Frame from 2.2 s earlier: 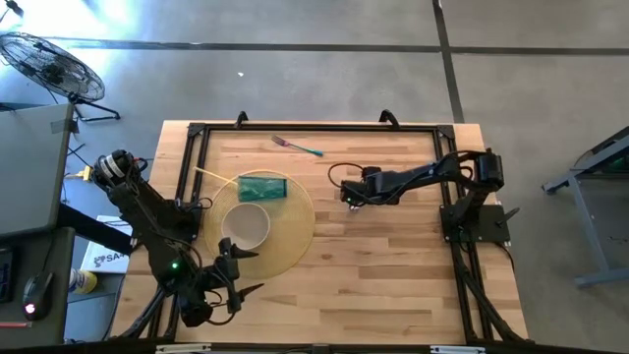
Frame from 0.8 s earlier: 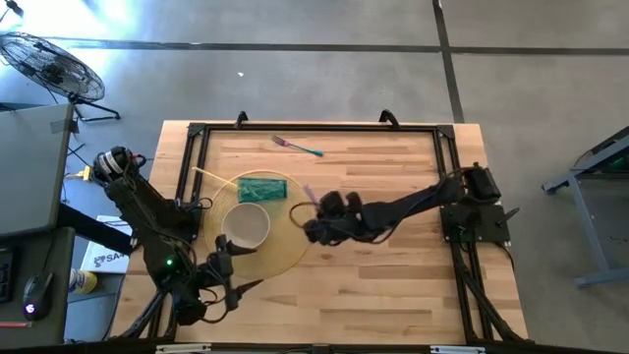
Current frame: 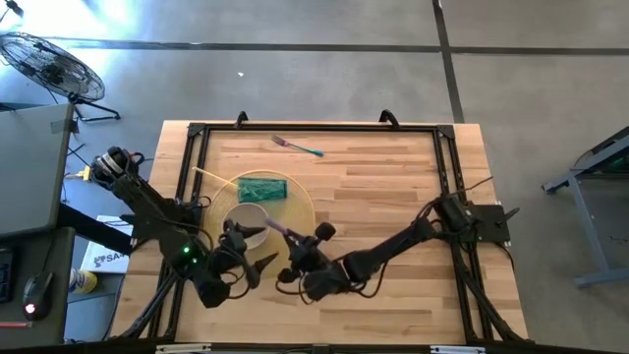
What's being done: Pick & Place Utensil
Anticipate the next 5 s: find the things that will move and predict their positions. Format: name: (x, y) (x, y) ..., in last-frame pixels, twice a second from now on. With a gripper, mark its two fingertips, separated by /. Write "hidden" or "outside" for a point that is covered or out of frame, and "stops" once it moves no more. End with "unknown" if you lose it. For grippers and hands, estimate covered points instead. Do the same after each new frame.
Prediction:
purple-handled spoon: (283, 230) (276, 238) (276, 239) (277, 237) (278, 235) hidden hidden hidden hidden (236, 224) (236, 224)
robot's left gripper: (266, 228)/(278, 252) (269, 223)/(282, 249) (272, 221)/(282, 238) (285, 226)/(285, 227) (281, 221)/(282, 222) (258, 203)/(259, 204) (244, 204)/(245, 205) (243, 211)/(246, 214) (222, 205)/(233, 212) (220, 194)/(232, 202) (214, 184)/(226, 192)
robot's right gripper: (285, 233)/(287, 231) (280, 240)/(282, 237) (281, 238)/(283, 235) (281, 234)/(283, 231) (281, 238)/(286, 232) (278, 250)/(286, 238) (281, 264)/(287, 251) (280, 267)/(285, 253) (280, 272)/(282, 256) (283, 252)/(283, 230) (265, 209)/(267, 182)

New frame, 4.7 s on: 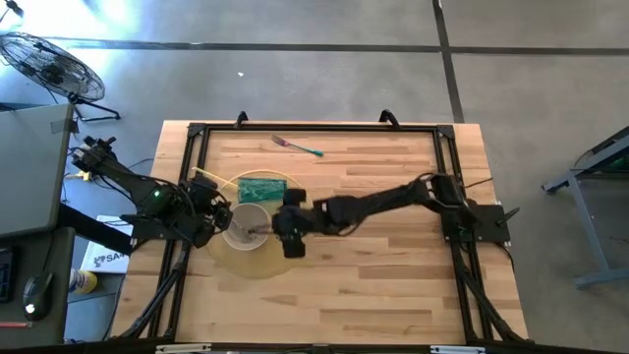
green translucent cup: (262, 189) (262, 189) (262, 189) (262, 189) (262, 189) (265, 190) (270, 192) (277, 194) stops
robot's left gripper: (220, 193)/(231, 202) (212, 176)/(224, 184) (213, 171)/(225, 180) (216, 174)/(227, 183) (217, 176)/(229, 185) (218, 175)/(230, 184) (217, 174)/(230, 184) (217, 174)/(230, 184) (218, 174)/(230, 183) (219, 172)/(231, 181) (225, 175)/(236, 185)
robot's right gripper: (277, 236)/(278, 212) (263, 190)/(267, 164) (266, 191)/(268, 167) (272, 199)/(275, 177) (276, 201)/(278, 180) (276, 199)/(278, 182) (287, 198)/(290, 181) (294, 205)/(296, 187) (299, 211)/(299, 190) (280, 204)/(279, 181) (283, 210)/(283, 187)

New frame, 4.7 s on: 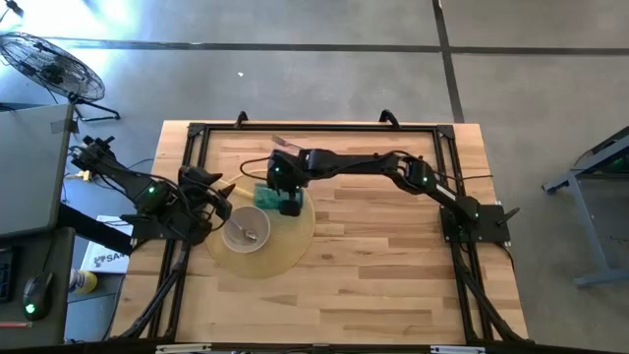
green translucent cup: (278, 196) (279, 195) (279, 195) (280, 197) (292, 191) (301, 189) (298, 196) (291, 206) (287, 213) (274, 209) (264, 207)
yellow straw: (231, 186) (232, 186) (233, 187) (234, 188) (238, 185) (243, 187) (244, 189) (244, 189) (244, 189) (242, 187) (241, 184)
robot's left gripper: (223, 174)/(235, 183) (225, 175)/(237, 185) (226, 176)/(238, 185) (225, 175)/(237, 185) (225, 176)/(237, 186) (236, 180)/(247, 191) (245, 184)/(256, 196) (247, 187)/(258, 199) (249, 189)/(260, 202) (249, 189)/(260, 202) (243, 191)/(253, 202)
robot's right gripper: (277, 207)/(277, 185) (293, 212)/(292, 190) (293, 210)/(295, 190) (294, 212)/(296, 194) (310, 203)/(313, 185) (311, 210)/(316, 192) (297, 223)/(299, 205) (291, 229)/(293, 211) (292, 231)/(295, 212) (293, 232)/(295, 213) (296, 227)/(299, 208)

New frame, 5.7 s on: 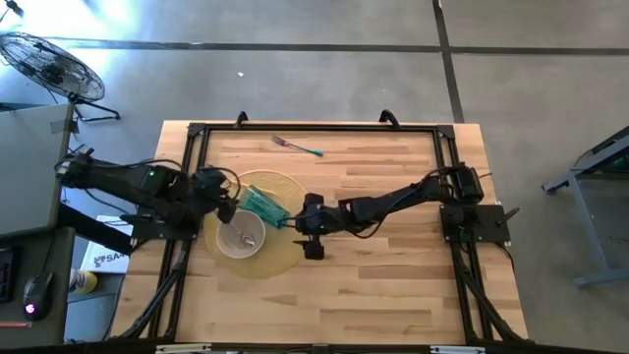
purple-handled spoon: (235, 230) (235, 228) (235, 228) (239, 226) (244, 223) (250, 221) stops
green translucent cup: (264, 206) (265, 206) (266, 206) (267, 197) (267, 186) (267, 175) (271, 179) (269, 184) stops
white bowl: (241, 234) (241, 234) (241, 234) (245, 231) (251, 228) (257, 225) stops
round yellow placemat: (258, 224) (258, 224) (258, 224) (259, 220) (260, 215) (261, 210) stops
robot's left gripper: (230, 190)/(239, 199) (241, 192)/(249, 198) (245, 198)/(251, 203) (255, 197)/(255, 197) (252, 186)/(252, 186) (255, 178)/(256, 178) (258, 181)/(258, 181) (259, 178)/(259, 185) (250, 172)/(251, 182) (222, 163)/(227, 172) (223, 165)/(229, 173)
robot's right gripper: (293, 240)/(294, 219) (295, 248)/(294, 226) (295, 248)/(295, 226) (297, 248)/(297, 226) (302, 248)/(302, 225) (307, 246)/(307, 223) stops

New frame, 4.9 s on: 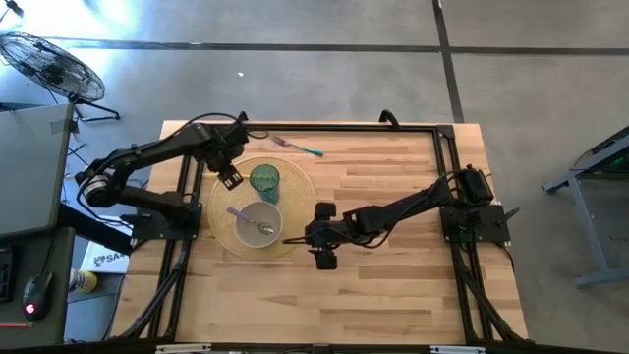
yellow straw: (237, 176) (237, 176) (237, 176) (237, 175) (240, 171) (242, 164) (244, 157) (244, 152) (244, 148) (240, 151) (243, 156)
robot's left gripper: (222, 166)/(227, 173) (228, 170)/(232, 177) (230, 169)/(235, 177) (233, 174)/(236, 179) (234, 174)/(235, 174) (221, 169)/(221, 169) (229, 141)/(229, 141) (233, 115)/(233, 115) (243, 138)/(243, 138) (237, 144)/(237, 144) (239, 149)/(239, 149)
robot's right gripper: (308, 250)/(308, 228) (308, 251)/(309, 229) (308, 251)/(309, 229) (308, 251)/(309, 229) (308, 251)/(309, 229) (310, 245)/(311, 223) (316, 229)/(320, 207) (321, 231)/(326, 209) (321, 231)/(326, 210) (320, 233)/(326, 212) (314, 236)/(320, 214)

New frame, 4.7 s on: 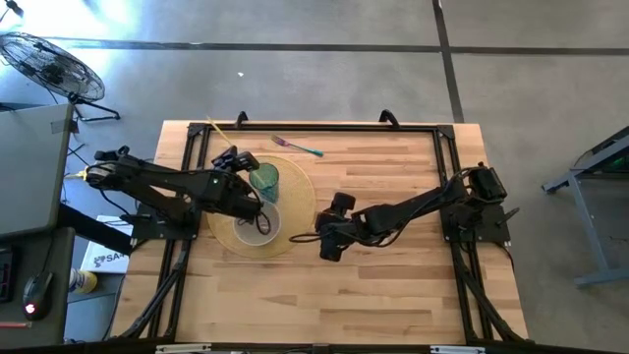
green translucent cup: (264, 182) (264, 182) (264, 182) (264, 182) (264, 182) (264, 182) (264, 181) (264, 181) (278, 172) (287, 166) (288, 165)
yellow straw: (239, 153) (247, 157) (254, 162) (258, 163) (258, 163) (258, 163) (258, 163) (258, 162) (273, 152) (282, 146) (282, 146)
robot's left gripper: (235, 146)/(235, 146) (243, 150)/(239, 151) (237, 153)/(232, 162) (232, 178)/(234, 192) (239, 187)/(241, 199) (240, 183)/(242, 195) (240, 184)/(242, 195) (244, 182)/(246, 194) (241, 182)/(243, 194) stops
robot's right gripper: (318, 234)/(324, 213) (313, 236)/(319, 214) (304, 223)/(311, 201) (286, 210)/(293, 185) (280, 199)/(286, 177) (274, 198)/(278, 176) (267, 201)/(271, 179) (265, 197)/(268, 178) (269, 185)/(276, 168) (283, 178)/(293, 161) (285, 179)/(296, 160)

